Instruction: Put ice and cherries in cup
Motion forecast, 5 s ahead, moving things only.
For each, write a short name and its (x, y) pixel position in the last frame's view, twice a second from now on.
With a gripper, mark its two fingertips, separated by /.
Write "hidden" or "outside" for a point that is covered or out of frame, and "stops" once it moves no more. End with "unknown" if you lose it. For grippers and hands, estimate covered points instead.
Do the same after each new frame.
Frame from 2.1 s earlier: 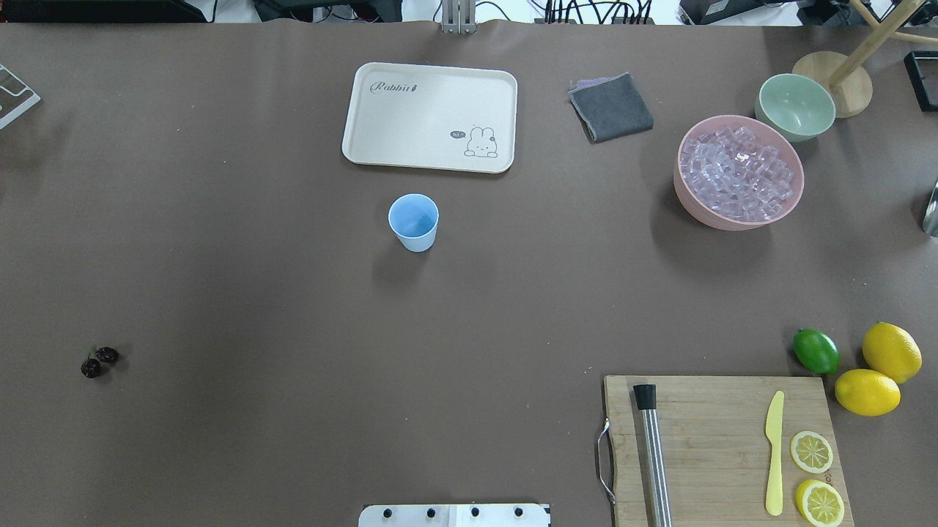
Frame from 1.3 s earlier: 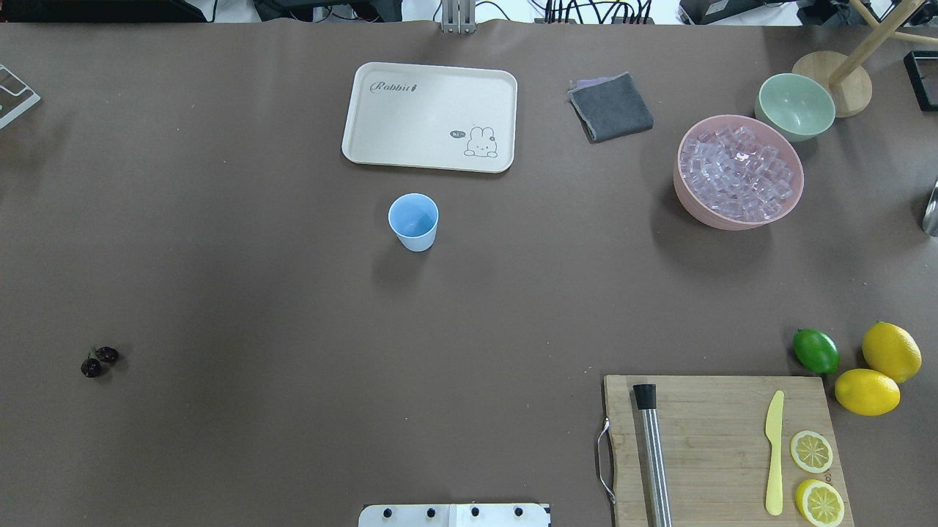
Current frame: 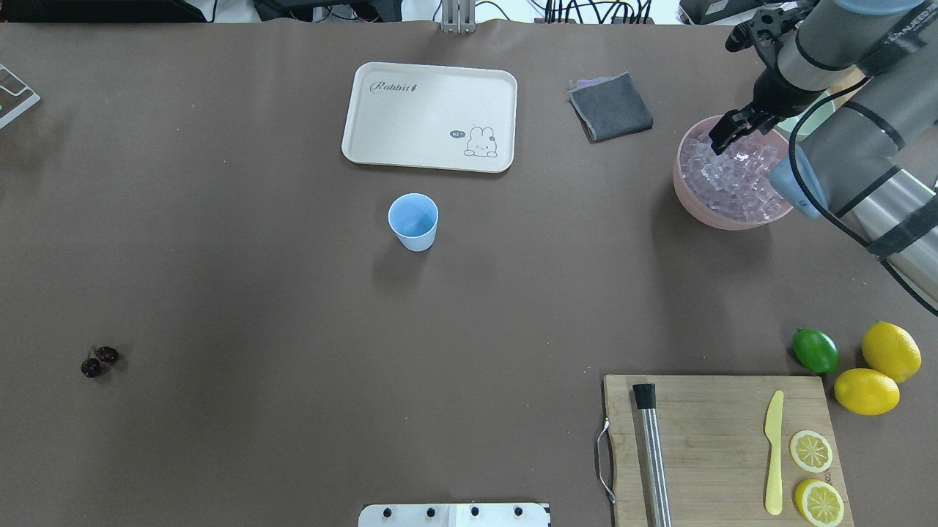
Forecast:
clear ice cube: (708, 176) (708, 176) (707, 174) (698, 133) (625, 121) (497, 150) (396, 179) (398, 190) (418, 223) stops
robot's right gripper: (718, 149)/(760, 130) (709, 170)/(741, 154) (705, 172)/(724, 163) (694, 132)/(710, 125) (622, 110)/(641, 107) (483, 146)/(504, 146) (384, 173)/(406, 174) (391, 185)/(413, 187) (383, 195)/(441, 198) (540, 167)/(590, 162) (697, 147)/(742, 130)

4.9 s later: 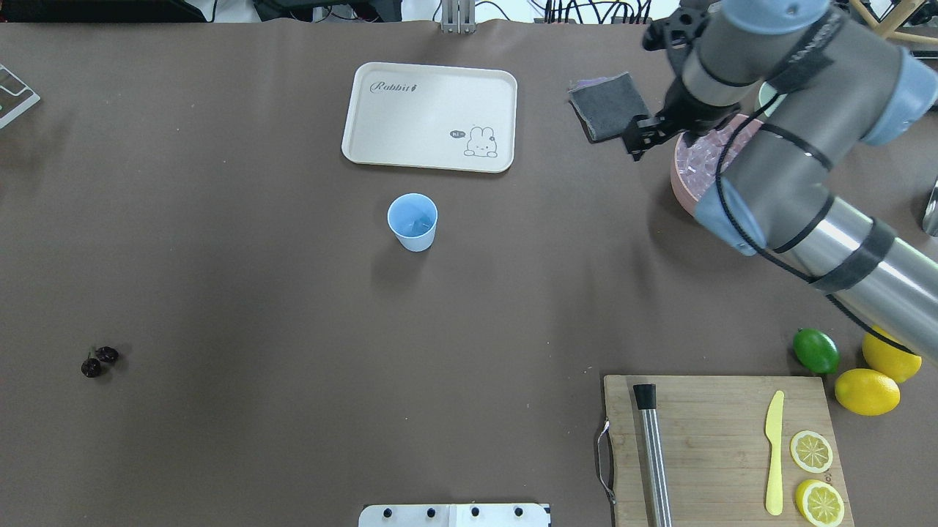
clear ice cube: (701, 186) (701, 186) (701, 186) (701, 186) (701, 186) (701, 186) (701, 186) (701, 186) (701, 186) (706, 180) (697, 160)
robot's right gripper: (676, 149)/(722, 133) (718, 160)/(758, 142) (706, 183)/(744, 167) (710, 194)/(733, 185) (712, 172)/(718, 170) (702, 153)/(708, 150) (708, 173)/(735, 156) (699, 184)/(727, 166) (697, 187)/(723, 170) (705, 178)/(720, 167) (712, 158)/(726, 149)

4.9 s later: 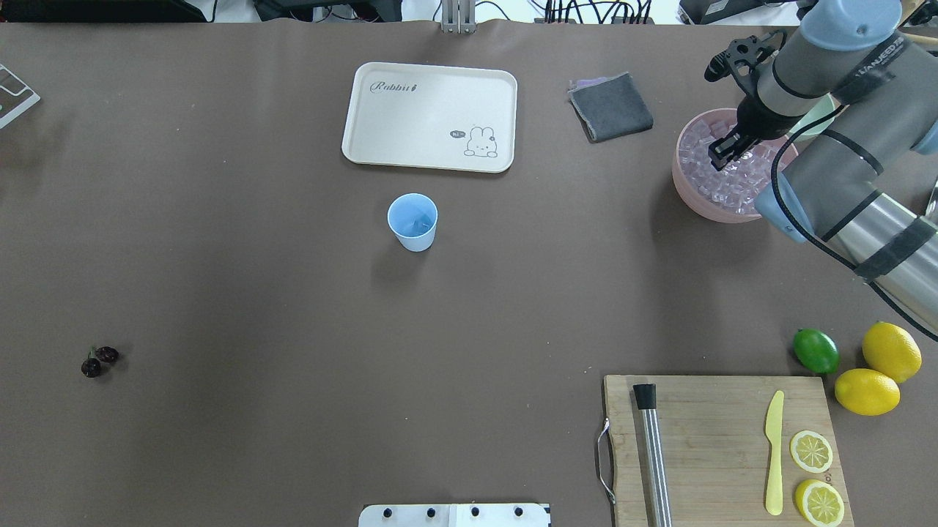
clear ice cube: (718, 167) (635, 139) (470, 165) (410, 220) (409, 227) stops
robot's right gripper: (715, 165)/(728, 157) (641, 135)/(658, 129) (469, 170)/(489, 168) (399, 217)/(418, 216) (395, 218)/(424, 215) (439, 191)/(496, 182) (608, 156)/(659, 133) (708, 152)/(752, 124) (720, 164)/(756, 140) (725, 159)/(763, 134) (731, 160)/(768, 135)

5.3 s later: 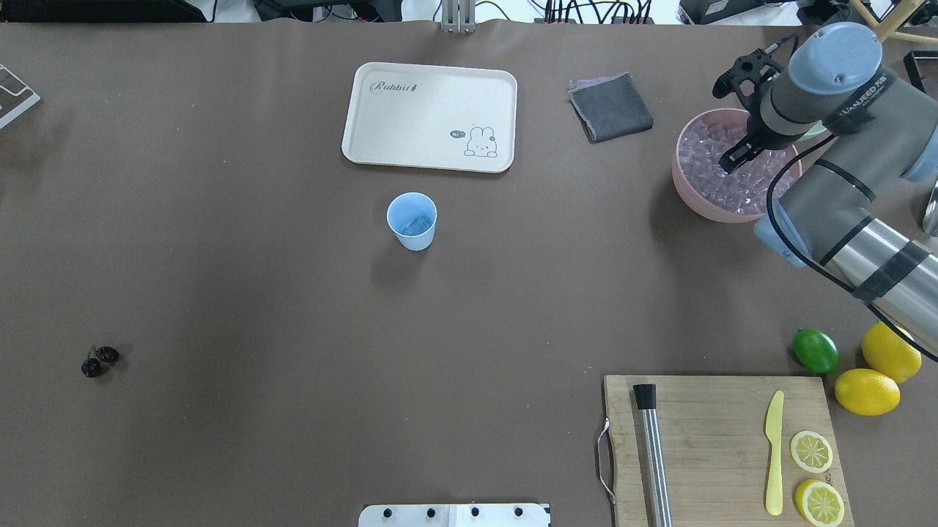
robot's right gripper: (730, 165)/(764, 141) (733, 163)/(752, 150) (736, 158)/(741, 154) (724, 171)/(742, 160) (716, 191)/(760, 168) (728, 180)/(773, 156) (744, 188)/(790, 162) (748, 199)/(785, 178) (756, 199)/(779, 185) (751, 193)/(775, 179) (739, 200)/(769, 182)

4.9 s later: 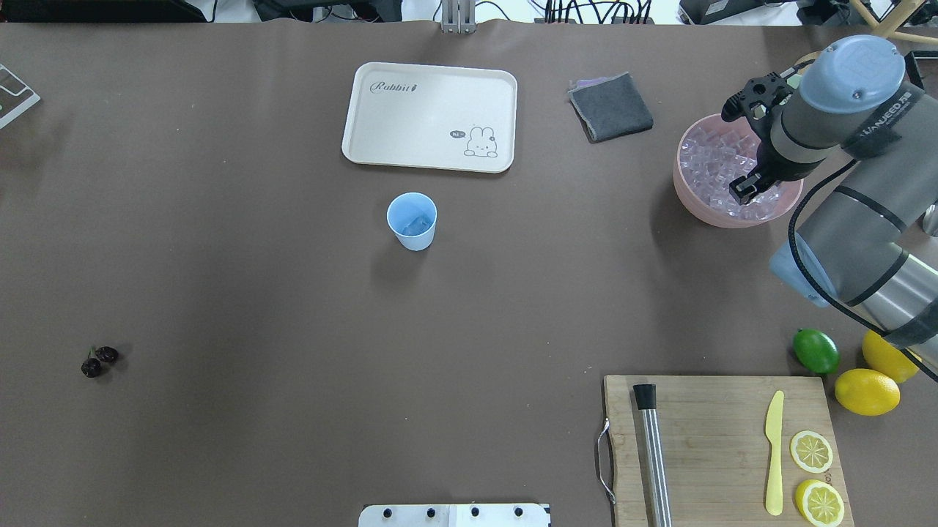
clear ice cube: (737, 199) (737, 199) (737, 199) (737, 199) (737, 199) (735, 197) (728, 174) (658, 158) (545, 153) (491, 176) (442, 202)
robot's right gripper: (744, 197)/(770, 182) (733, 204)/(771, 181) (744, 203)/(772, 183) (748, 200)/(773, 181) (747, 198)/(765, 185) (745, 196)/(762, 184) (749, 183)/(763, 174) (671, 149)/(687, 141) (495, 171)/(513, 168) (423, 184)/(440, 183) (408, 205)/(424, 205)

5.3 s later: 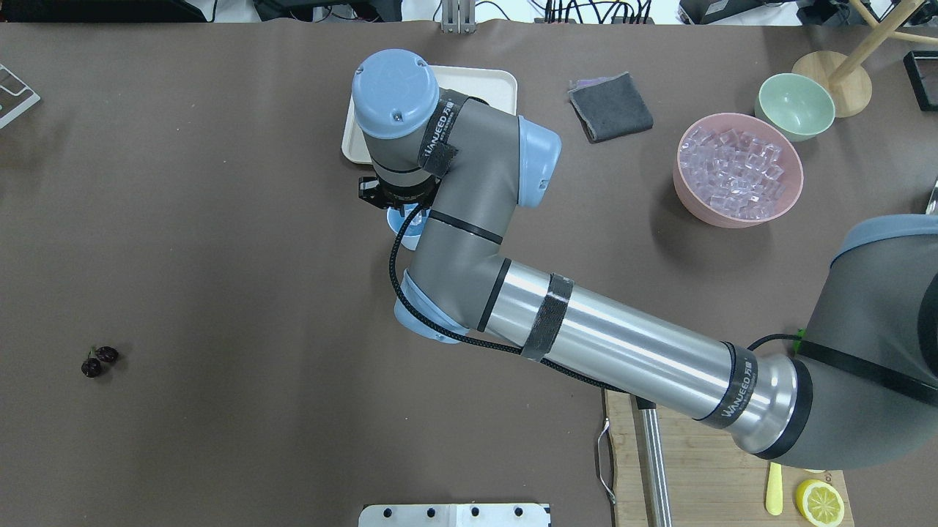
robot's left gripper: outside outside outside outside outside outside outside/(51, 267) (55, 293)/(111, 297) (82, 316)/(129, 322) (93, 332)/(126, 337) (96, 337)/(126, 341)
robot's right gripper: (402, 206)/(425, 206) (416, 178)/(473, 178) (597, 148)/(652, 140) (800, 182)/(853, 166) outside outside outside outside stops

